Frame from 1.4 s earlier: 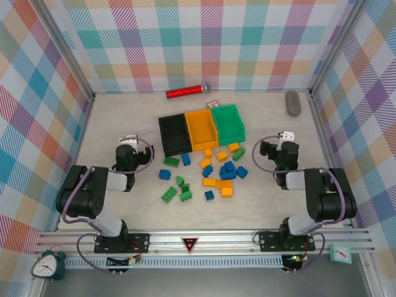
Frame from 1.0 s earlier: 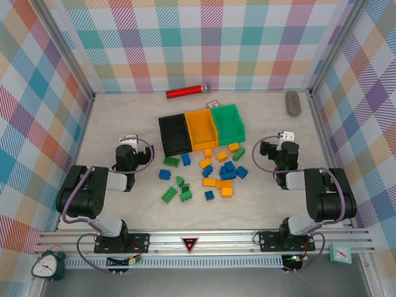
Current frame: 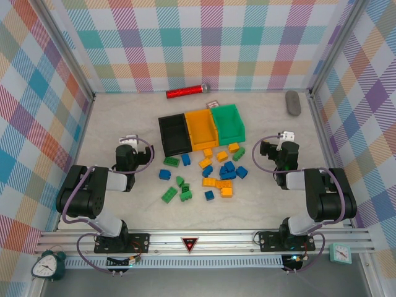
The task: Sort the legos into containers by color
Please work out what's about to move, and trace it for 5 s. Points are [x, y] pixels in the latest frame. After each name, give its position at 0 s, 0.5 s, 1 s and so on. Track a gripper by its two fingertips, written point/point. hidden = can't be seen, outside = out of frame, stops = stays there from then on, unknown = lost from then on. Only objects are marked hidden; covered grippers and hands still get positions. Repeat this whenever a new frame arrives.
long narrow green brick: [239, 154] [239, 154] [239, 154] [239, 154] [239, 154] [242, 156] [244, 155] [243, 146] [239, 136] [234, 126] [232, 123]
robot's left gripper: [128, 147]/[148, 146] [124, 143]/[145, 141] [113, 142]/[133, 134] [133, 156]/[151, 149] [146, 153]/[165, 149] [146, 153]/[164, 149] [144, 153]/[163, 149] stops
robot's right gripper: [267, 141]/[287, 144] [267, 143]/[288, 146] [265, 131]/[287, 134] [250, 144]/[265, 149] [235, 154]/[250, 157] [236, 153]/[248, 155] [242, 155]/[246, 155] [241, 149]/[245, 150] [233, 123]/[240, 123] [222, 151]/[232, 148] [218, 161]/[229, 157]

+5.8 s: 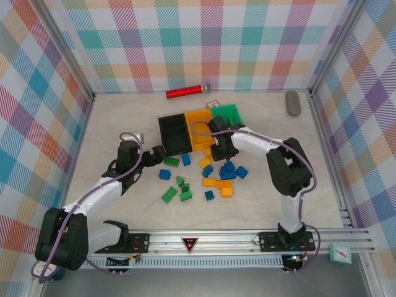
green rounded brick: [180, 181] [180, 181] [180, 181] hidden hidden hidden hidden hidden [225, 132] stops
robot's left gripper: [142, 153]/[161, 149] [142, 153]/[161, 149] [143, 154]/[162, 150] [143, 154]/[162, 150] [135, 154]/[155, 148] [135, 157]/[154, 150] [134, 157]/[154, 150] [134, 156]/[154, 149] [143, 163]/[161, 157] [167, 185]/[186, 186] [178, 194]/[193, 199]
robot's right gripper: [217, 157]/[225, 154] [202, 128]/[213, 125] [201, 159]/[212, 155] [178, 190]/[189, 183] [175, 183]/[186, 177] [178, 182]/[183, 178] [206, 137]/[213, 137] [221, 126]/[233, 127] [228, 149]/[240, 148] [225, 159]/[236, 158] [227, 158]/[238, 157]

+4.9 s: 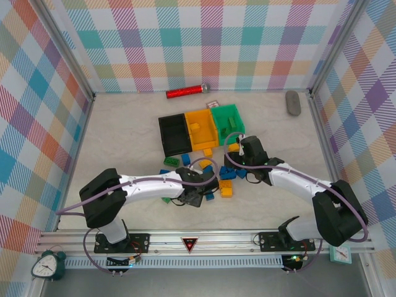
yellow square brick: [234, 148] [234, 148] [234, 148] [234, 148] [234, 148] [234, 148] [234, 148] hidden [239, 155] [242, 158] [241, 159]
robot's left gripper: [179, 193]/[194, 198] [180, 196]/[193, 199] [183, 194]/[193, 198] [189, 177]/[199, 179] [217, 119]/[227, 118] [216, 122]/[233, 122] [200, 132]/[218, 131] [180, 149]/[198, 148] [172, 155]/[191, 153] [169, 158]/[188, 156] [167, 161]/[186, 159]
robot's right gripper: [227, 158]/[238, 157] [227, 157]/[238, 157] [227, 157]/[238, 156] [231, 155]/[242, 155] [239, 154]/[250, 156] [234, 156]/[245, 159] [229, 149]/[240, 150] [230, 148]/[242, 148] [231, 149]/[243, 148] [236, 154]/[244, 153] [238, 158]/[245, 158]

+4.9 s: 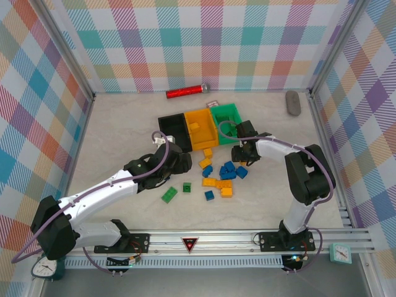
yellow square brick: [244, 161] [228, 149] [212, 138] [200, 129] hidden hidden hidden hidden [200, 129] [200, 129] hidden
yellow square brick: [208, 153] [208, 153] [208, 153] [208, 153] hidden hidden hidden hidden [198, 139] stops
blue square brick: [230, 166] [230, 166] [230, 166] [230, 166] [230, 166] [230, 166] [230, 166] [230, 166] [230, 166] [230, 166] [219, 159]
robot's left gripper: [168, 161]/[186, 159] [168, 164]/[186, 162] [174, 170]/[192, 168] [193, 162]/[211, 162] [203, 155]/[218, 154] [204, 154]/[215, 154] [206, 151]/[212, 151] [200, 118]/[211, 118] [192, 143]/[205, 144] [184, 160]/[197, 160] [178, 159]/[190, 159]
robot's right gripper: [236, 158]/[247, 157] [233, 149]/[239, 149] [201, 116]/[211, 116] [217, 138]/[228, 137] [239, 153]/[250, 154] [237, 153]/[248, 154] [238, 152]/[249, 153] [237, 152]/[248, 153] [233, 154]/[244, 156] [222, 158]/[232, 158] [226, 165]/[235, 164]

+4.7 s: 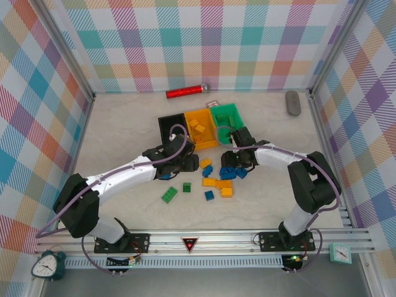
blue square brick: [230, 166] [212, 154] [195, 142] [183, 135] [178, 134] [173, 133] hidden [172, 133] hidden hidden [167, 129]
robot's left gripper: [182, 162]/[195, 162] [174, 160]/[187, 159] [162, 169]/[174, 166] [155, 175]/[168, 172] [171, 166]/[187, 164] [182, 157]/[194, 155] [182, 159]/[193, 156] [184, 157]/[190, 155] [176, 125]/[184, 123] [163, 140]/[179, 138] [158, 168]/[174, 166]
robot's right gripper: [224, 163]/[234, 163] [228, 165]/[234, 164] [207, 142]/[213, 141] [172, 124]/[181, 122] [194, 142]/[205, 139] [226, 157]/[237, 156] [228, 160]/[239, 159] [228, 161]/[239, 160] stops

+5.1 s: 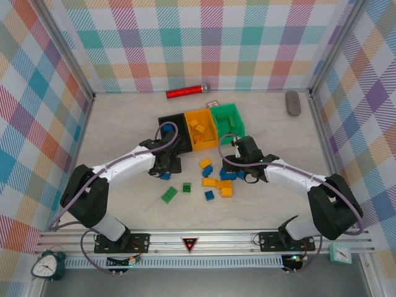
blue square brick: [165, 174] [165, 175] hidden hidden hidden hidden [174, 142] stops
small green square brick: [187, 187] [187, 187] [187, 187] [187, 187] [187, 187] hidden hidden hidden [196, 173] hidden hidden
robot's left gripper: [158, 170]/[174, 169] [160, 173]/[175, 173] [162, 175]/[172, 176] [165, 155]/[175, 155] [163, 135]/[179, 134] [169, 166]/[184, 166] [179, 185]/[192, 189] [187, 181]/[194, 182] [192, 169]/[200, 170] [202, 127]/[209, 127] [216, 107]/[229, 105]
robot's right gripper: [226, 163]/[237, 161] [226, 163]/[236, 161] [226, 163]/[237, 161] [226, 163]/[237, 162] [226, 164]/[236, 162] [225, 163]/[235, 162] [231, 159]/[242, 159] [232, 158]/[243, 157] stops

